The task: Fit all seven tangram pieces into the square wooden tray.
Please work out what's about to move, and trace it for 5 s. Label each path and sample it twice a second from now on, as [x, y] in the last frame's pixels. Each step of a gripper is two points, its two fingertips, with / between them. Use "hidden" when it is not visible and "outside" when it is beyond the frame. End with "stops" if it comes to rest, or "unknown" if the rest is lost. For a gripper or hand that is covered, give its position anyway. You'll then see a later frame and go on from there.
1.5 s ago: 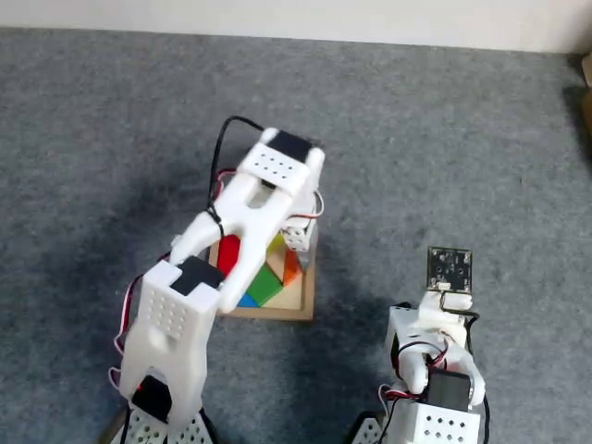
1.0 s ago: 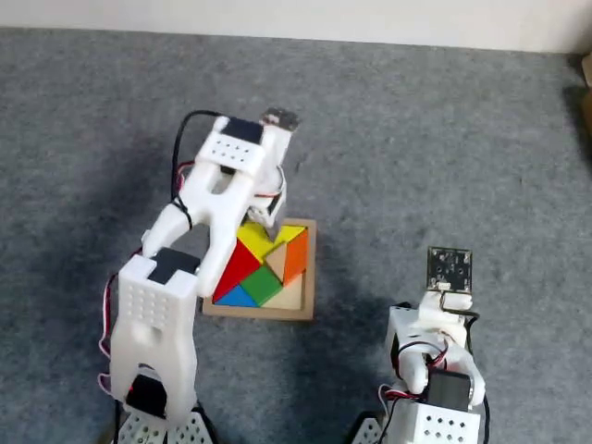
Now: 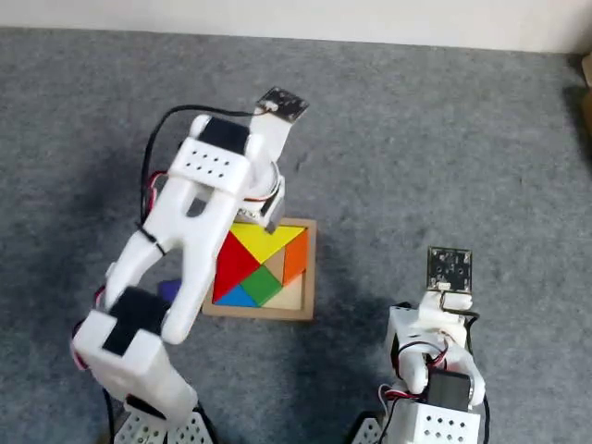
purple triangle tangram piece: [168, 294] [168, 294] [168, 294] [168, 294] [186, 281] [248, 277] [266, 256] [271, 261] [269, 271] stops
left gripper: [265, 230]/[271, 234] [221, 252]/[234, 262] [176, 273]/[198, 290] [159, 284]/[185, 303] [179, 273]/[198, 290] [243, 266]/[253, 291] [256, 246]/[276, 254] [258, 244]/[301, 238] [215, 234]/[262, 226] [160, 249]/[197, 242] [123, 285]/[154, 277]
right gripper: [421, 335]/[429, 336] [421, 335]/[429, 336] [421, 335]/[429, 336] [421, 335]/[429, 336] [421, 335]/[429, 336] [421, 335]/[429, 336] [421, 335]/[429, 336] [421, 335]/[429, 336] [424, 334]/[433, 336] [425, 330]/[433, 331] [413, 317]/[422, 316]

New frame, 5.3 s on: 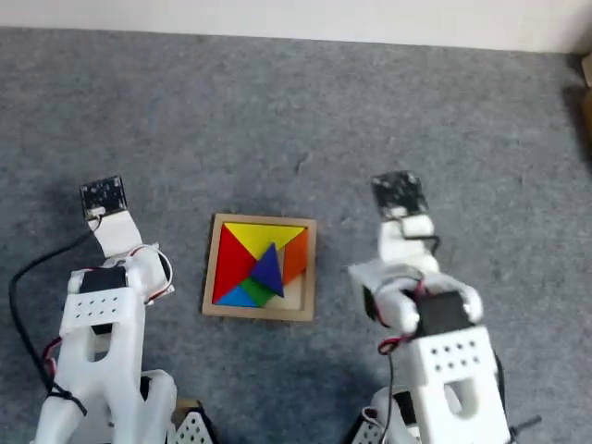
purple triangle tangram piece: [269, 271] [269, 271] hidden hidden hidden [302, 300] hidden hidden [296, 307] hidden [288, 301]
right gripper: [385, 290]/[394, 288] [286, 274]/[297, 268] [259, 275]/[274, 265] [261, 288]/[282, 271] [275, 295]/[295, 279] [291, 287]/[310, 277] [282, 295]/[301, 283] [270, 302]/[288, 287] [286, 308]/[305, 292] [291, 316]/[311, 300] [286, 311]/[304, 295]

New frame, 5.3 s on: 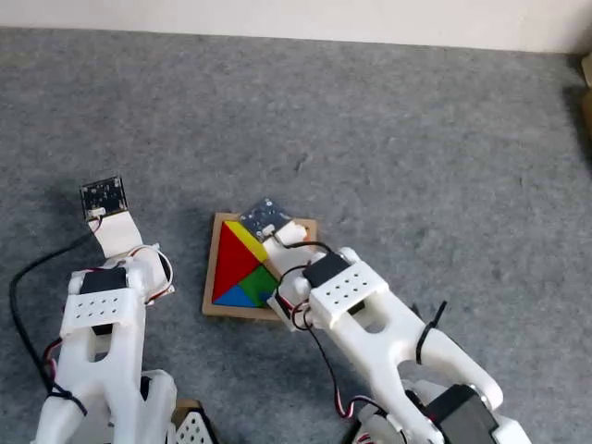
right gripper: [283, 308]/[302, 291] [283, 309]/[295, 286] [279, 300]/[290, 278] [272, 291]/[286, 272] [267, 292]/[281, 277] [267, 299]/[280, 286] [271, 302]/[282, 290] [273, 298]/[284, 287] [288, 300]/[298, 292] [297, 300]/[306, 293] [297, 293]/[307, 286]

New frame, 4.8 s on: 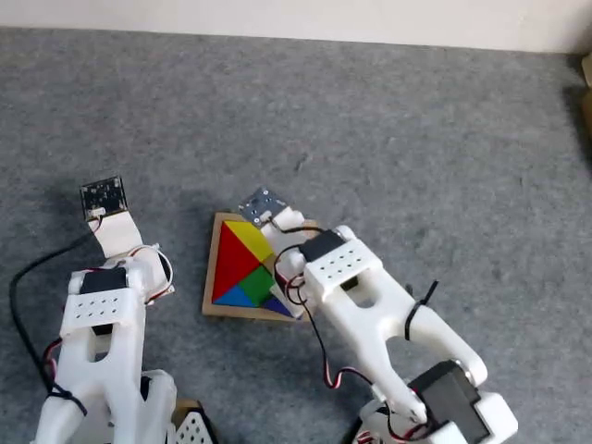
left gripper: [125, 294]/[155, 286] [125, 294]/[155, 286] [125, 294]/[155, 286] [125, 294]/[153, 286] [130, 303]/[152, 297] [139, 318]/[152, 316] [143, 324]/[152, 324] stops
right gripper: [296, 298]/[305, 290] [299, 286]/[308, 279] [302, 275]/[312, 267] [358, 298]/[367, 293] [385, 313]/[395, 310] [394, 322]/[403, 320] [398, 326]/[407, 326] [399, 328]/[408, 328] [407, 332]/[416, 333] [412, 336]/[420, 337] [412, 338]/[420, 339]

